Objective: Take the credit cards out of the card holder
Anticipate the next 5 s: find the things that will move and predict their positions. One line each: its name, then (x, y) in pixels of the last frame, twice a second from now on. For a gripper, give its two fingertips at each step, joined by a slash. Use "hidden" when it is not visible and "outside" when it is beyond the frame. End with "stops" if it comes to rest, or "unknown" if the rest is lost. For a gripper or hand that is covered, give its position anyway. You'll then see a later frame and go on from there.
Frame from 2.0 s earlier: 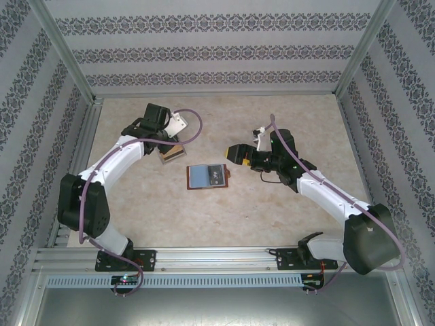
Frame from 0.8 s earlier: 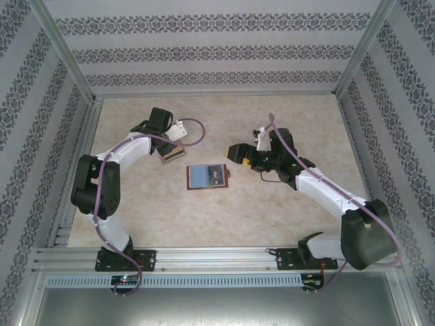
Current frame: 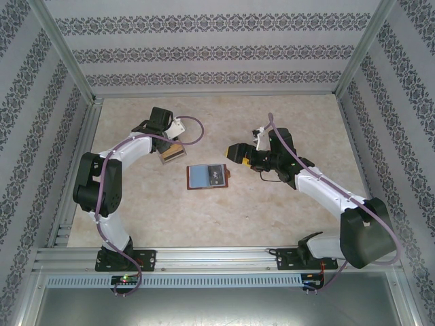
brown card holder with blue sleeves: (207, 177) (207, 177) (207, 177) (207, 177) (208, 177) (207, 176) (207, 176) (206, 176) (204, 176) (194, 177) (190, 177)
black credit card: (215, 175) (215, 175) (215, 175) (215, 175) (215, 174) (214, 174) (213, 174) (211, 174) (205, 173) (191, 172) (185, 171)
robot's left gripper: (162, 136)/(165, 140) (155, 120)/(176, 129) (168, 157)/(187, 149) (186, 173)/(197, 164) (201, 176)/(208, 171) (206, 179)/(211, 175) (208, 178)/(211, 176) (209, 177)/(209, 177) (201, 175)/(201, 175) (188, 174)/(189, 174) (182, 176)/(182, 176)
robot's right gripper: (226, 153)/(239, 160) (221, 162)/(237, 166) (216, 179)/(223, 179) (222, 177)/(222, 177) (223, 177)/(224, 177) (221, 178)/(222, 178) stops

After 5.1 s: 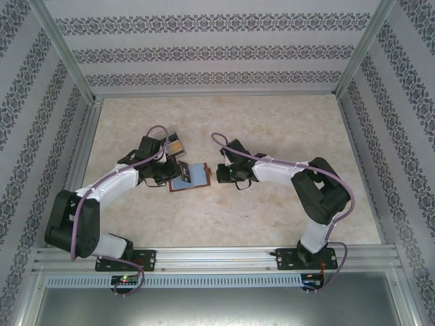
black credit card: (184, 171) (172, 145) (166, 147) hidden hidden (167, 141) stops
robot's left gripper: (181, 173)/(181, 173) (168, 147)/(168, 148) (166, 141)/(166, 141) (165, 144)/(165, 144) (164, 144)/(164, 144) (158, 136)/(160, 140) (155, 127)/(161, 133) (122, 148)/(149, 147) (108, 166)/(132, 160) (120, 154)/(142, 150) (131, 155)/(154, 155)
robot's right gripper: (219, 177)/(220, 177) (218, 160)/(225, 160) (222, 155)/(242, 154) (225, 155)/(246, 156) (226, 154)/(247, 155) (225, 156)/(245, 157) (228, 154)/(249, 156) (269, 154)/(295, 156) (292, 160)/(316, 164) (282, 150)/(305, 151) (281, 148)/(305, 148)

